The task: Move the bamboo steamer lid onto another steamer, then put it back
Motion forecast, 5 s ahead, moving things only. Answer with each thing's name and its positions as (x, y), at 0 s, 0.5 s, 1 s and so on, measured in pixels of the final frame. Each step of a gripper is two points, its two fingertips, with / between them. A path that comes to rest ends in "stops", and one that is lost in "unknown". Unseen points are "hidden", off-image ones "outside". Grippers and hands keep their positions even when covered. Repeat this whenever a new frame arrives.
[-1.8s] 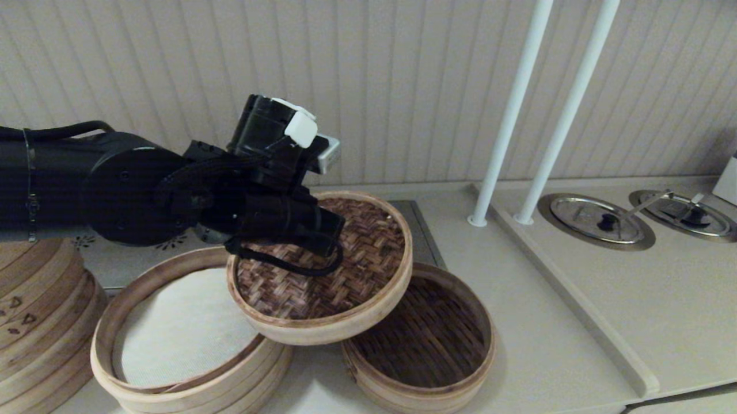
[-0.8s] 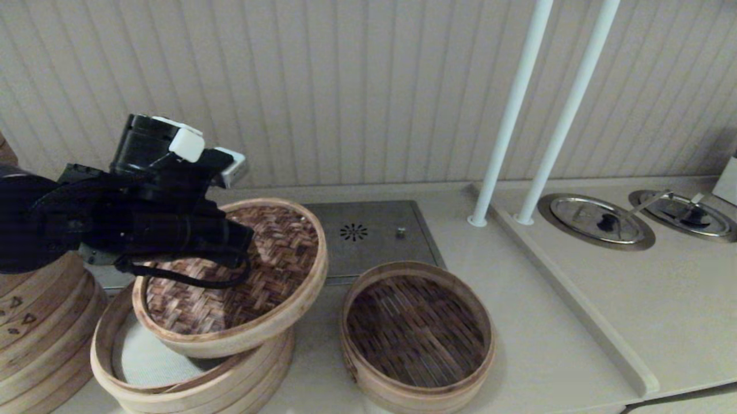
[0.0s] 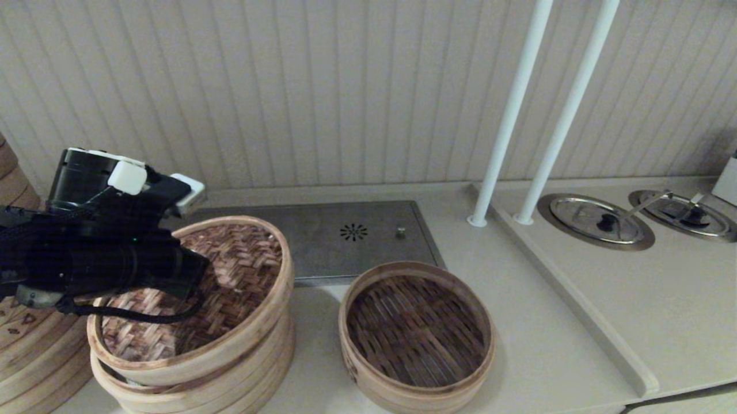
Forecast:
woven bamboo steamer lid: (191, 300) (190, 299) (187, 288) (177, 282) (174, 288) (160, 274) (149, 265) (155, 276) (164, 288) (166, 294) (168, 295)
robot's left gripper: (195, 254)/(196, 255) (188, 255)/(189, 256) (186, 238)/(187, 238) (175, 232)/(176, 233) (162, 243)/(163, 243) (161, 221)/(162, 222) (162, 209)/(163, 209) (166, 227)/(167, 228) (172, 234)/(173, 235) (178, 248)/(179, 248) (183, 256)/(184, 257)

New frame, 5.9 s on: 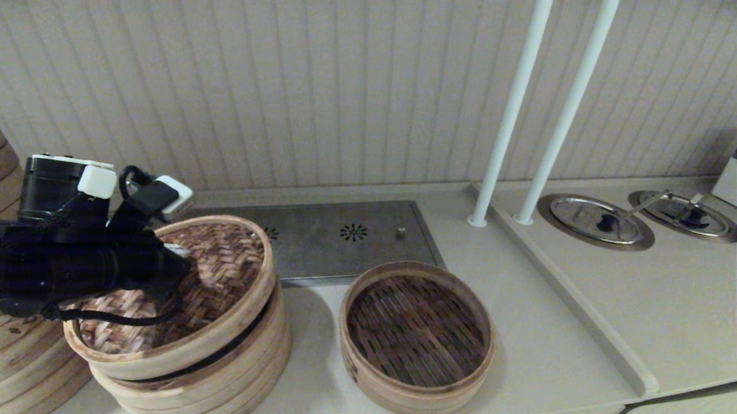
woven bamboo steamer lid: (170, 298) (174, 304) (176, 310) stops
robot's left gripper: (179, 249)/(180, 249) (186, 254)/(187, 254) (187, 261)/(188, 261) (188, 270)/(189, 271) (179, 263)/(200, 276) (155, 226)/(201, 242) (61, 247)/(62, 247) outside outside outside outside

